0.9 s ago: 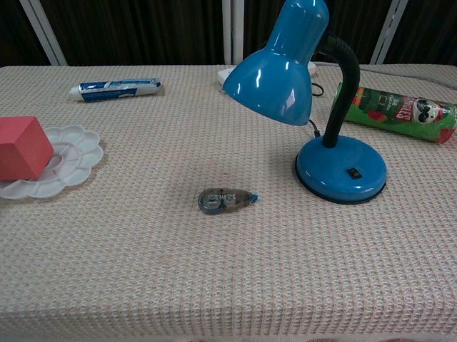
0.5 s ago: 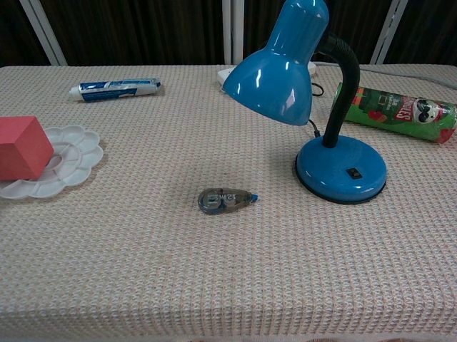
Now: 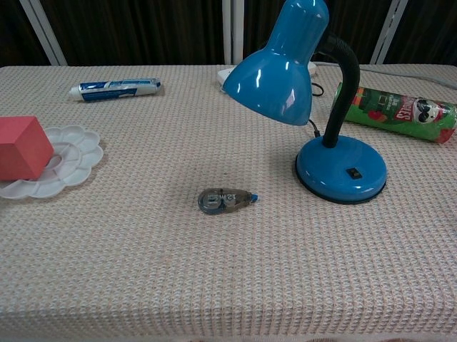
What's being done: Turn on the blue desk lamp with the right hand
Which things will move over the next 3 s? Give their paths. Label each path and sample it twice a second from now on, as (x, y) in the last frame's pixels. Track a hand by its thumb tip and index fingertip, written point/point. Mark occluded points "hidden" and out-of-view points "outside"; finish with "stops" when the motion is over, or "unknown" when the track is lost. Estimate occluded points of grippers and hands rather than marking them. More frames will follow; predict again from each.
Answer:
right robot hand: outside outside (448, 242)/(378, 158) (436, 245)/(366, 166) (425, 251)/(355, 172) (423, 257)/(354, 174) (448, 211)/(393, 120)

